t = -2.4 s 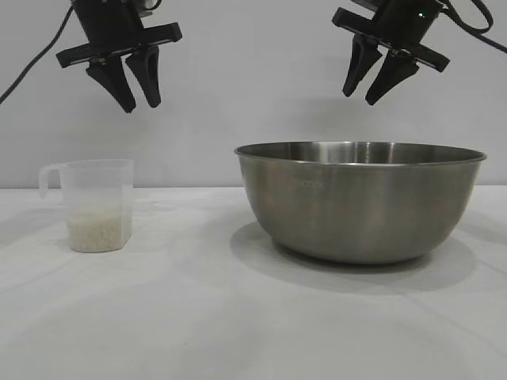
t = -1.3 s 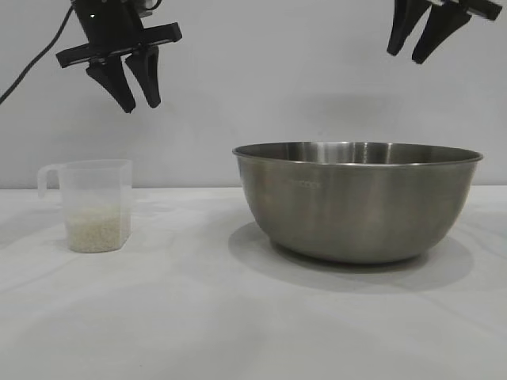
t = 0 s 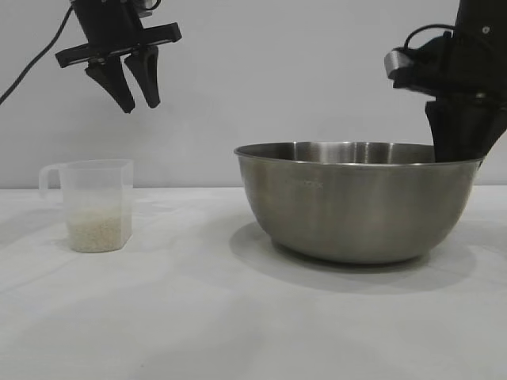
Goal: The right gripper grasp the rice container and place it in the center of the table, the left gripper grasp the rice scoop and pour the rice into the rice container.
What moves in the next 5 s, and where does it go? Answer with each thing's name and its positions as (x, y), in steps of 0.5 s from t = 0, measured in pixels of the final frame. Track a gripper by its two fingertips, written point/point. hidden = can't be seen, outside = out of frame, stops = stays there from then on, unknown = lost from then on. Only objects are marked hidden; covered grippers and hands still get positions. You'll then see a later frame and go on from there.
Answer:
stainless steel bowl: (360, 200) (328, 206) (305, 214) (292, 218) stops
robot's left gripper: (143, 115)/(159, 112) (143, 115)/(159, 112) (142, 115)/(158, 112) (141, 115)/(157, 112) (136, 116)/(152, 112) (130, 112)/(146, 108) (129, 104)/(145, 101) (128, 74)/(144, 71) (124, 61)/(132, 59) (46, 33)/(74, 31) outside/(20, 50)
robot's right gripper: (444, 182)/(455, 185) (386, 194)/(386, 194) (367, 146)/(385, 150) (320, 77)/(338, 92) (472, 61)/(490, 63) outside outside stops

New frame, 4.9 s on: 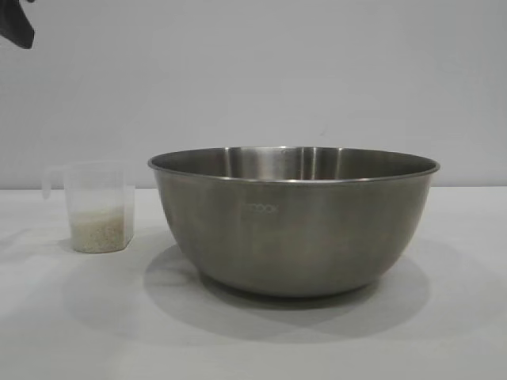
clear plastic measuring cup: (94, 203) (94, 203) (94, 203) (94, 203) (94, 203) (94, 203) (98, 203) (110, 200) (120, 197) (132, 151) (159, 80)
robot's left gripper: outside/(18, 46) (5, 37)/(36, 38) outside/(6, 102) outside/(17, 169) outside/(9, 234) (8, 233)/(30, 235) (31, 214)/(51, 215) (62, 189)/(74, 190) (90, 180)/(90, 180) (102, 136)/(102, 136) (135, 39)/(135, 39)

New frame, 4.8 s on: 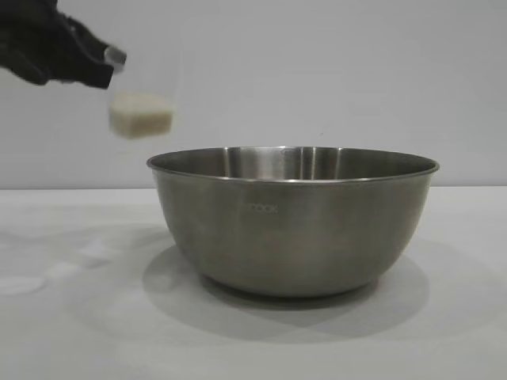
clear plastic measuring cup: (142, 93) (194, 54) (223, 61) (238, 76) (239, 79) (245, 75) (203, 56) (108, 103) (72, 182) (60, 210) (60, 210)
robot's left gripper: (119, 68)/(119, 68) (190, 11)/(190, 11) (234, 8)/(234, 8) (255, 17)/(255, 17) (259, 18)/(259, 18) (269, 12)/(269, 12) outside (65, 89)/(65, 89) (21, 174)/(21, 174) outside outside

